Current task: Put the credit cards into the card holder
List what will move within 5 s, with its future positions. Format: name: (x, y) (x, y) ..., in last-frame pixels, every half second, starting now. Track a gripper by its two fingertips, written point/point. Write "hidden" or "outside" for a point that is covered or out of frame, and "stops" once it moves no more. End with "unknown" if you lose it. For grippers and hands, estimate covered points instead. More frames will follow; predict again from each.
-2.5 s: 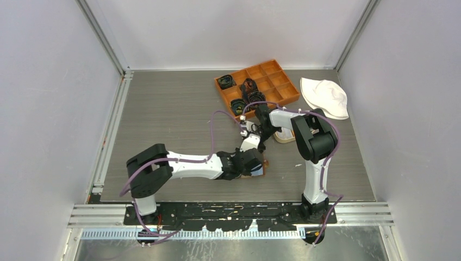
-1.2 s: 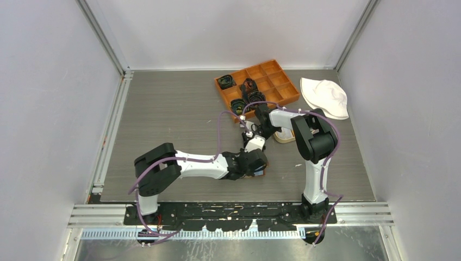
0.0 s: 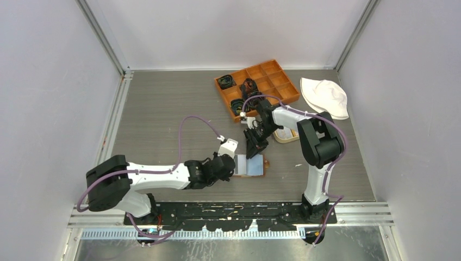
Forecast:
robot's left gripper: (228, 166)/(230, 167) (224, 167)/(226, 168) (228, 167)/(230, 168) (228, 168)/(230, 168) (222, 165)/(225, 167) (219, 167)/(229, 172) (221, 167)/(230, 172) stops
robot's right gripper: (248, 158)/(249, 157) (249, 161)/(250, 161) (247, 163)/(247, 163) (246, 162)/(246, 162) (248, 155)/(249, 154) (275, 124)/(285, 121) (285, 120)/(295, 122) (286, 124)/(294, 125) (284, 126)/(289, 128) (282, 127)/(285, 128) (280, 129)/(284, 131)

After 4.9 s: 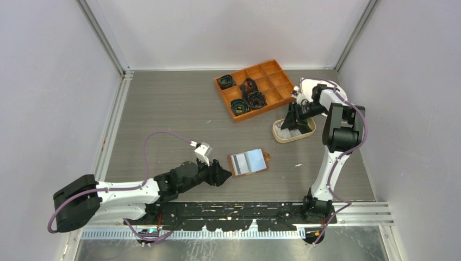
orange credit card: hidden hidden hidden (294, 128) (295, 128) (297, 128) (306, 126) (289, 124) (260, 122) (249, 119) (244, 119)
robot's left gripper: (223, 168)/(231, 172) (223, 168)/(231, 173) (223, 168)/(231, 172) (223, 168)/(231, 172) (223, 168)/(232, 172) (223, 167)/(232, 172) (223, 167)/(233, 172) (231, 162)/(238, 170) (229, 156)/(235, 164) (227, 151)/(235, 158) (238, 154)/(243, 160)
robot's right gripper: (281, 129)/(284, 130) (279, 131)/(282, 132) (285, 128)/(286, 128) (284, 128)/(286, 129) (287, 128)/(289, 129) (292, 129)/(293, 129) (306, 127)/(306, 127) (291, 117)/(291, 117) (258, 123)/(258, 123) (251, 120)/(251, 120) (245, 119)/(245, 119)

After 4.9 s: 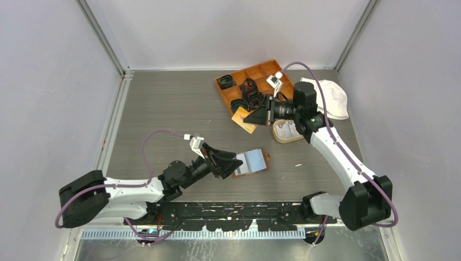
orange credit card: (245, 120) (243, 117) (236, 121) (234, 123) (234, 124) (234, 135) (233, 150) (234, 155) stops
robot's left gripper: (236, 154)/(242, 160) (237, 150)/(242, 157) (233, 146)/(239, 151) (233, 133)/(237, 133) (239, 130)/(239, 130) (237, 148)/(237, 148) (232, 161)/(232, 162) (232, 163)/(232, 163) (228, 157)/(232, 162) (230, 153)/(232, 155) (230, 153)/(231, 154)
robot's right gripper: (245, 119)/(245, 119) (242, 116)/(242, 116) (235, 121)/(235, 121) (233, 122)/(233, 122) (233, 122)/(233, 122) (234, 132)/(237, 125) (233, 142)/(233, 138) (233, 144)/(232, 142) (233, 145)/(233, 145) stops

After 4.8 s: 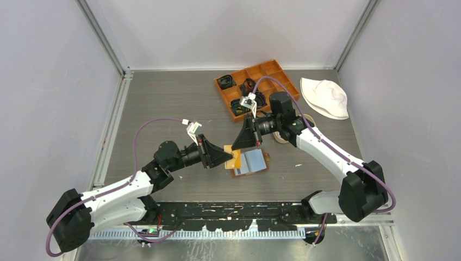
orange credit card: (232, 156) (232, 157) (226, 164) (233, 160) (238, 158) (240, 158) (240, 159) (241, 161) stops
robot's left gripper: (230, 153)/(232, 155) (230, 154)/(231, 155) (224, 161)/(224, 161) (233, 156)/(233, 156) (238, 157)/(238, 156) (239, 155)/(240, 155) (238, 157)/(239, 157) (240, 159)/(240, 159) (239, 160)/(239, 160) (238, 157)/(239, 157) (242, 159)/(242, 159)
robot's right gripper: (232, 147)/(232, 147) (235, 151)/(235, 146) (266, 166)/(264, 146) (273, 170)/(268, 150) (270, 169)/(267, 153) (269, 170)/(265, 156) stops

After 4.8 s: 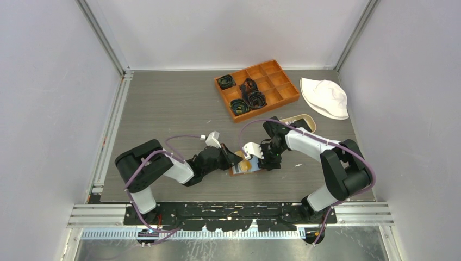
orange credit card: (243, 162) (246, 162) (249, 162) (250, 162) (251, 162) (251, 162) hidden hidden hidden hidden (254, 159)
robot's left gripper: (241, 158)/(241, 158) (243, 161)/(243, 161) (246, 161)/(246, 161) stops
robot's right gripper: (268, 169)/(265, 158) (268, 169)/(265, 158) (268, 169)/(265, 158) (268, 170)/(265, 158) (268, 166)/(266, 152) (250, 170)/(250, 170) (241, 169)/(241, 169) (243, 168)/(243, 168) (247, 167)/(247, 167) (250, 163)/(250, 163) (254, 159)/(254, 159)

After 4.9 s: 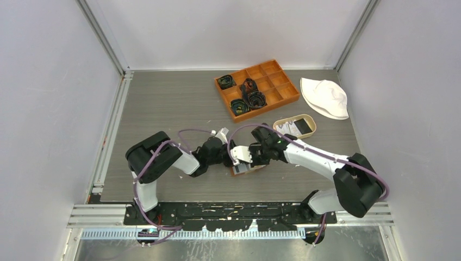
robot's left gripper: (247, 160)/(249, 159) (244, 160)/(246, 159) (244, 158)/(245, 158) (247, 159)/(248, 158) (240, 154)/(242, 154) (216, 155)/(227, 158) (226, 161)/(233, 162) (237, 160)/(242, 161) (242, 161)/(247, 161) stops
robot's right gripper: (253, 160)/(253, 160) (253, 156)/(253, 155) (254, 157)/(254, 156) (255, 156)/(255, 156) (257, 147)/(258, 146) (256, 153)/(259, 153) (258, 154)/(261, 155) (258, 156)/(261, 157) (257, 155)/(259, 156) (254, 153)/(255, 155) (251, 151)/(252, 153)

